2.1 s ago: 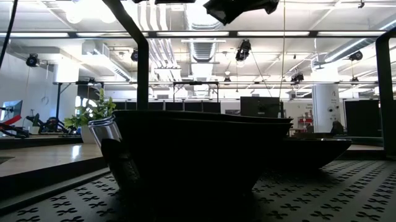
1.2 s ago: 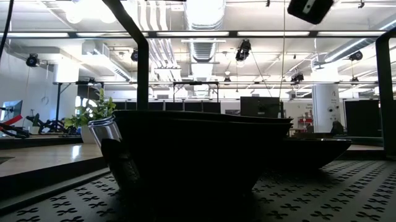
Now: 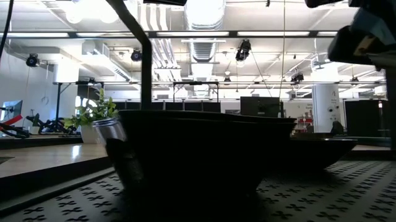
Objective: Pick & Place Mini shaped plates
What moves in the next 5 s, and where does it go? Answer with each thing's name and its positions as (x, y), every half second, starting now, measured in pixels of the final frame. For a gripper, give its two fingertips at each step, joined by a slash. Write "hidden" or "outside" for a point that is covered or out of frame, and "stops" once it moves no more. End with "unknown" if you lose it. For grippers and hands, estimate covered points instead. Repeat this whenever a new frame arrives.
stack of black scalloped bowls: (195, 152) (211, 152) stops
shallow black dish: (301, 154) (316, 154) stops
black perforated metal rack: (227, 170) (241, 170) stops
robot's right gripper: outside outside (372, 68)/(372, 69) (385, 94)/(385, 94) outside outside outside outside outside outside outside

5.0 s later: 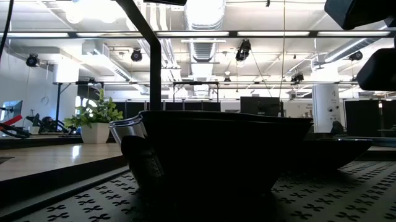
robot's left gripper: (185, 4)/(186, 3) (185, 4)/(186, 3) (185, 4)/(186, 3) (185, 4)/(186, 3) (181, 11)/(183, 11) (148, 45)/(148, 44) (46, 55)/(37, 47) outside outside outside outside

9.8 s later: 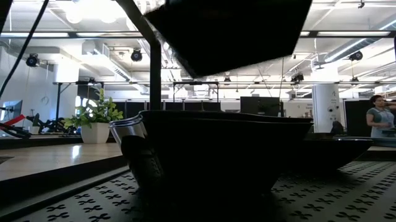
black scalloped bowl: (225, 31) (214, 72) (200, 66) (210, 88) (213, 97) (197, 146) stops
stack of black scalloped bowls: (211, 152) (197, 152) (197, 152) stops
shallow black dish: (316, 154) (303, 154) stops
black perforated metal rack: (241, 170) (230, 170) stops
robot's left gripper: (230, 46)/(230, 46) (214, 72)/(214, 72) (209, 70)/(209, 70) (205, 69)/(207, 63) (208, 48)/(210, 38) (210, 36)/(208, 28) outside outside outside outside outside

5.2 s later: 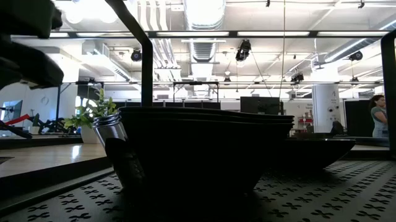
robot's left gripper: outside outside outside outside outside (87, 18)/(87, 18) outside outside outside outside outside

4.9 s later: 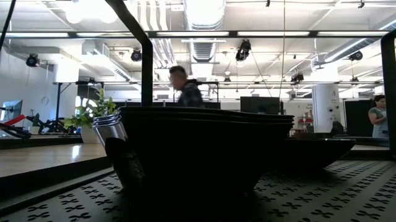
robot's right gripper: outside outside outside outside (344, 13)/(343, 14) outside outside outside outside outside outside

